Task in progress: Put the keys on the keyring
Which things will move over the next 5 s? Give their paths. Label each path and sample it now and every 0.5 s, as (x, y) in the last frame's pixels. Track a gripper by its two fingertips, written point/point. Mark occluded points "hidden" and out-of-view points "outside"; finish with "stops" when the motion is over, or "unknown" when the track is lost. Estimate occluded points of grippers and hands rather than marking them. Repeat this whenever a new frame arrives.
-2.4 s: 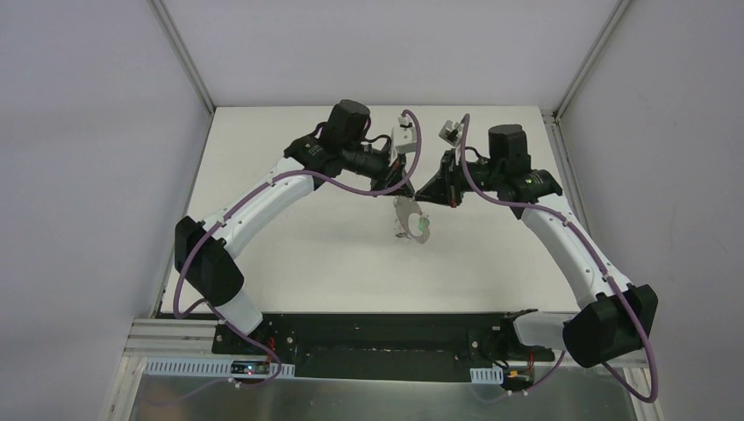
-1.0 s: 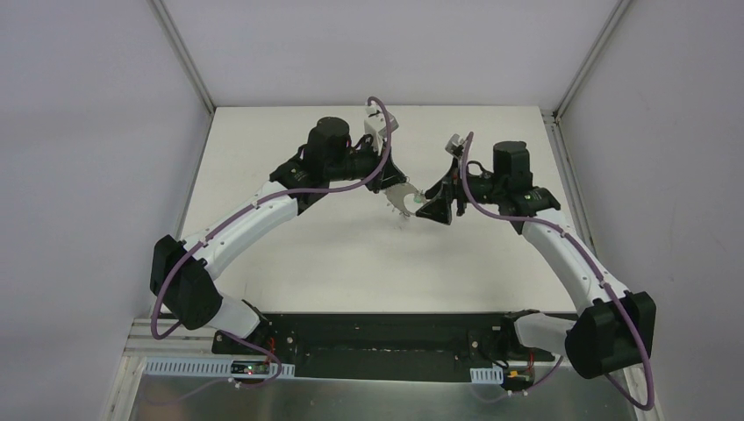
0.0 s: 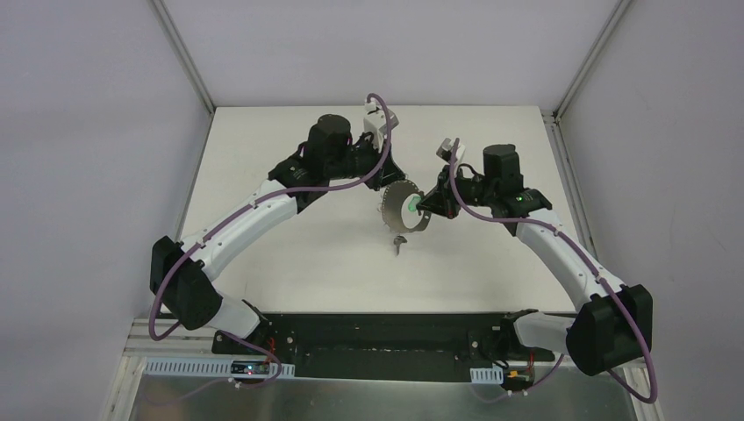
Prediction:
metal keyring plate with tagged keys: (403, 208) (408, 210) (411, 213) (413, 214) (414, 213) (415, 214) (416, 217) stops
robot's left gripper: (405, 173)/(405, 174) (405, 175)/(407, 176) (403, 176)/(404, 177) (405, 175)/(406, 176) (408, 175)/(409, 176) (417, 172)/(418, 173) (421, 179)/(422, 181) (425, 185)/(426, 186) stops
robot's right gripper: (417, 205)/(418, 205) (417, 205)/(418, 205) (417, 205)/(418, 205) (417, 205)/(418, 205) (414, 209)/(415, 207) (413, 211)/(416, 206) (425, 206)/(431, 195) (431, 201)/(435, 192) (432, 199)/(434, 193) (427, 198)/(428, 193) (425, 195)/(425, 194)

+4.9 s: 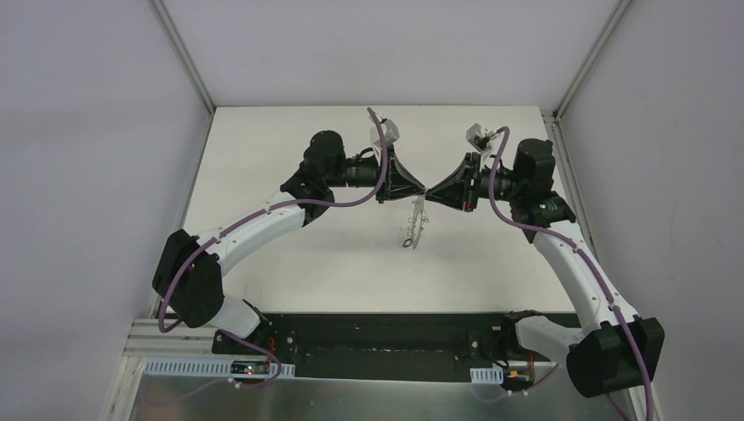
metal keyring plate with tagged keys: (417, 221) (420, 222) (423, 227) (409, 233) (412, 231) (414, 238) (413, 239) (414, 242) (417, 243) (427, 238) (426, 233)
robot's left gripper: (426, 186)/(426, 187) (426, 186)/(426, 187) (422, 188)/(424, 194) (419, 200)/(420, 208) (421, 204)/(421, 209) (418, 208)/(418, 213) (421, 204)/(420, 212) (424, 211)/(423, 214) (426, 213)/(426, 214) (433, 203)/(433, 204) (434, 201)/(434, 202)
robot's right gripper: (425, 196)/(425, 194) (426, 195)/(426, 195) (425, 201)/(425, 200) (423, 207)/(423, 207) (423, 209)/(423, 209) (423, 215)/(423, 215) (423, 217)/(423, 217) (423, 218)/(423, 218) (428, 214)/(430, 208) (435, 215)/(438, 204) (437, 212)/(439, 204)

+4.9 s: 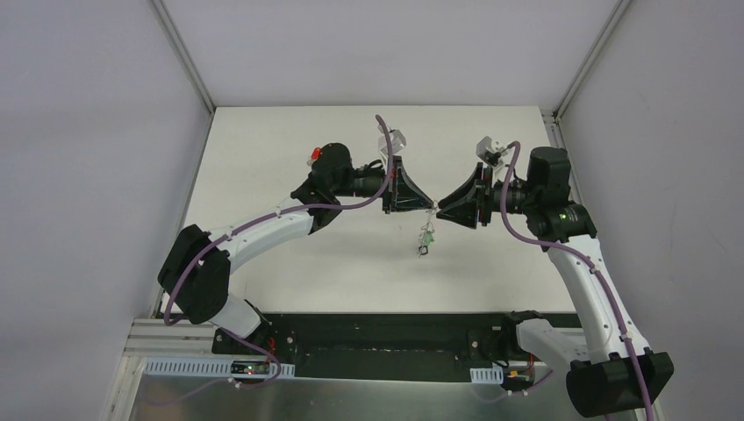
metal keyring plate with tagged keys: (427, 233) (426, 234) (425, 232) (426, 232) (427, 235) (427, 238) (419, 245) (418, 246) stops
robot's left gripper: (434, 201)/(434, 202) (435, 199)/(435, 200) (435, 198)/(435, 199) (434, 198)/(434, 199) (433, 201)/(433, 202) (429, 200)/(430, 206) (422, 205)/(422, 214) (423, 217)/(422, 226) (423, 219)/(423, 225) (421, 218)/(420, 224) (426, 214)/(426, 221)
robot's right gripper: (437, 213)/(439, 205) (437, 209)/(438, 202) (434, 204)/(435, 202) (434, 202)/(434, 200) (434, 206)/(434, 206) (432, 212)/(432, 212) (428, 219)/(428, 218) (427, 221)/(427, 221) stops

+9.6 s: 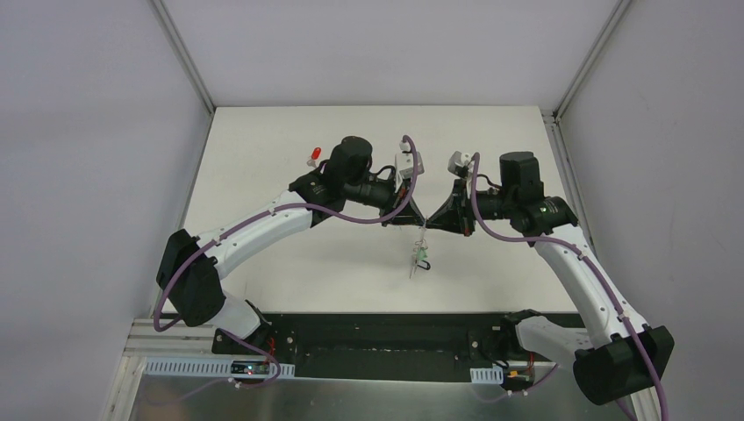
metal keyring plate with tagged keys: (418, 252) (422, 252) (430, 258) (432, 259) (432, 262) (433, 260) stops
robot's left gripper: (426, 220)/(426, 221) (417, 216)/(419, 227) (347, 186)/(365, 209) (304, 168)/(333, 176) (296, 158)/(324, 158) (300, 161)/(325, 157) (307, 153)/(329, 143) (314, 158)/(331, 145) (311, 175)/(330, 167) (316, 158)/(335, 151) (322, 153)/(339, 144)
robot's right gripper: (426, 224)/(426, 224) (430, 223)/(430, 223) (437, 232)/(437, 232) (441, 238)/(441, 238) (442, 238)/(442, 238) (443, 236)/(443, 236) (445, 233)/(445, 233) stops

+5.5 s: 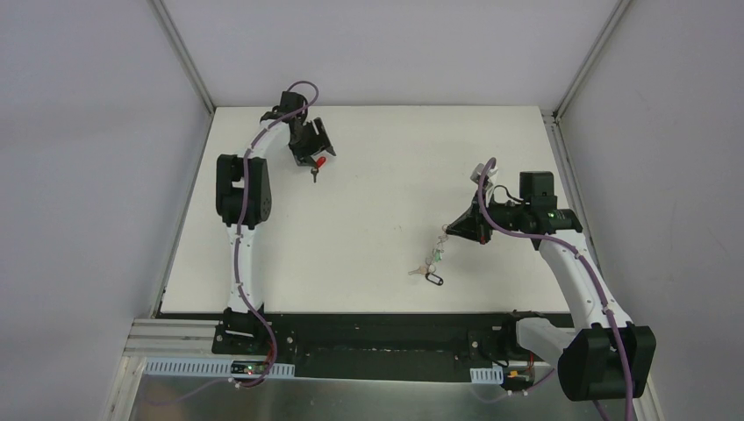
key with red tag: (319, 167) (312, 197) (336, 218) stops
robot's left gripper: (316, 164)/(334, 154) (311, 192)/(330, 185) (342, 211)/(363, 213) (330, 195)/(351, 204) (328, 211)/(344, 219) (330, 215)/(343, 221) (333, 216)/(344, 220) (335, 217)/(344, 220) (337, 218)/(341, 220) stops

